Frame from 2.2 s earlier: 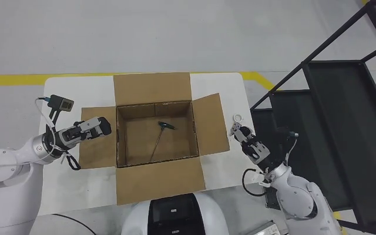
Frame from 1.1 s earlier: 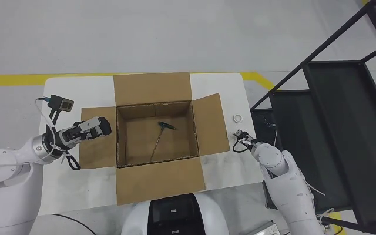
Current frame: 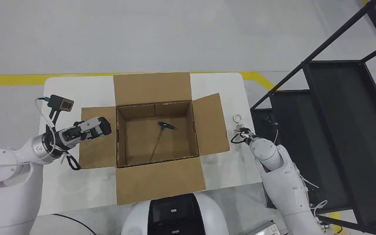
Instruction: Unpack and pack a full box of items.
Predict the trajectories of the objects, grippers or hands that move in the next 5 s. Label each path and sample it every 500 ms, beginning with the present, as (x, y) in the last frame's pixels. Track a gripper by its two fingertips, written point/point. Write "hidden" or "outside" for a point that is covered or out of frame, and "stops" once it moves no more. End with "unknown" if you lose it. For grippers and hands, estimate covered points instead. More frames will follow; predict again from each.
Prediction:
green T-handle hex key: (161, 136) (161, 136) (161, 136) (161, 136) (161, 136) (161, 136) (161, 136) (161, 136) (158, 136) (155, 136) (152, 135)
robot's right gripper: (236, 124)/(248, 137) (247, 122)/(263, 134) (217, 119)/(245, 109) (153, 125)/(186, 104) (151, 127)/(179, 105) (155, 132)/(180, 111) (148, 135)/(173, 115) (155, 139)/(176, 118) (163, 135)/(172, 121) (165, 132)/(168, 127) (161, 128)/(162, 127)

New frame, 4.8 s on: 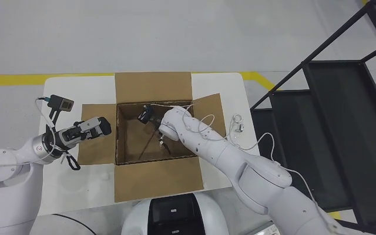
green T-handle hex key: (153, 136) (153, 134) (166, 132) (200, 133) (218, 140) (229, 146) (233, 148) (246, 154) (240, 152) stops
robot's right gripper: (163, 128)/(163, 127) (164, 127)/(165, 126) (179, 122)/(180, 121) (214, 125)/(215, 124) (242, 141)/(243, 141) (241, 144)/(242, 144) (246, 144)/(246, 143) (258, 149)/(259, 149) (252, 148)/(253, 148) (248, 151)/(251, 149) (243, 154)/(270, 142)

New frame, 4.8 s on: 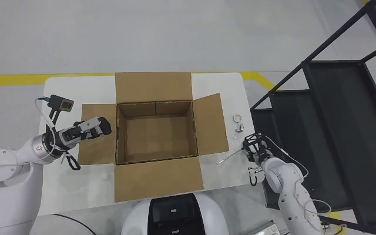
green T-handle hex key: (237, 152) (238, 152) (238, 152) (238, 152) (237, 152) (236, 153) (241, 150) (249, 150) (233, 148) (202, 134) (188, 132)
robot's right gripper: (242, 152)/(263, 144) (254, 160)/(280, 145) (244, 154)/(272, 143) (242, 157)/(260, 147) (244, 154)/(253, 148) (242, 154)/(251, 148) (248, 150)/(249, 150) (262, 145)/(262, 145) (250, 143)/(251, 142) (217, 125)/(218, 124) (188, 123)/(189, 122)

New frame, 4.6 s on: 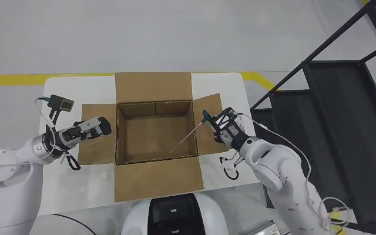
green T-handle hex key: (194, 130) (187, 133) (179, 136) (173, 138) stops
small silver metal part: hidden hidden hidden (240, 128) (240, 128) (240, 128) (240, 128) (247, 124) (225, 131) (195, 139) (177, 143)
robot's right gripper: (210, 122)/(211, 121) (186, 123)/(187, 122) (185, 133)/(213, 114) (255, 108)/(287, 106) (243, 121)/(264, 120) (236, 125)/(254, 125) (234, 128)/(248, 127) (246, 123)/(247, 123) (241, 119)/(242, 118) (187, 140)/(187, 139) (187, 132)/(211, 116)

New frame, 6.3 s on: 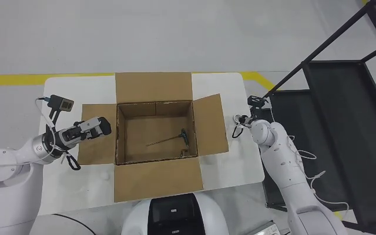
white tape roll: (238, 118) (238, 118) (238, 115) (222, 116) (193, 125) (161, 140) (149, 150) (145, 156) stops
robot's left gripper: (112, 123)/(98, 121) (112, 123)/(97, 121) (112, 123)/(98, 121) (112, 123)/(98, 121) (112, 123)/(98, 121) (112, 123)/(98, 121) (115, 126)/(100, 120) (102, 134)/(94, 127) (102, 134)/(94, 127) (88, 134)/(83, 129) (79, 130)/(74, 118)
robot's right gripper: (235, 115)/(251, 119) (235, 116)/(246, 119) (240, 116)/(241, 116) (243, 103)/(244, 103) (189, 123)/(190, 122) (160, 137)/(168, 131) (172, 166)/(198, 138) (226, 168)/(232, 146) (228, 167)/(233, 146) (230, 160)/(230, 145) (220, 143)/(220, 140)

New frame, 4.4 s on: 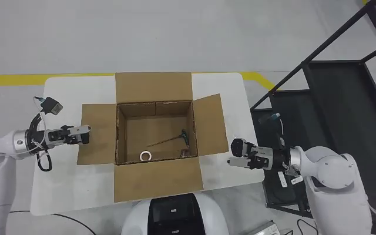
brown cardboard box: (155, 135) (155, 135) (159, 135) (161, 135) (162, 135) (161, 136) (161, 136) (161, 136) (161, 136) (160, 131) (159, 126)
robot's left gripper: (93, 134)/(88, 128) (75, 129)/(69, 119) (94, 128)/(77, 114) (102, 128)/(77, 119) (129, 135)/(115, 126) (135, 137)/(131, 127) (135, 138)/(137, 134) (132, 131)/(126, 127) (118, 127)/(104, 123) (116, 129)/(103, 126) (117, 130)/(105, 127)
robot's right gripper: (229, 164)/(231, 146) (222, 142)/(223, 138) (218, 153)/(212, 147) (245, 110)/(252, 116) (213, 130)/(223, 132) (184, 150)/(197, 140) (170, 151)/(187, 141) (173, 154)/(186, 142) (200, 161)/(215, 155) (194, 187)/(199, 179) (195, 172)/(189, 169)

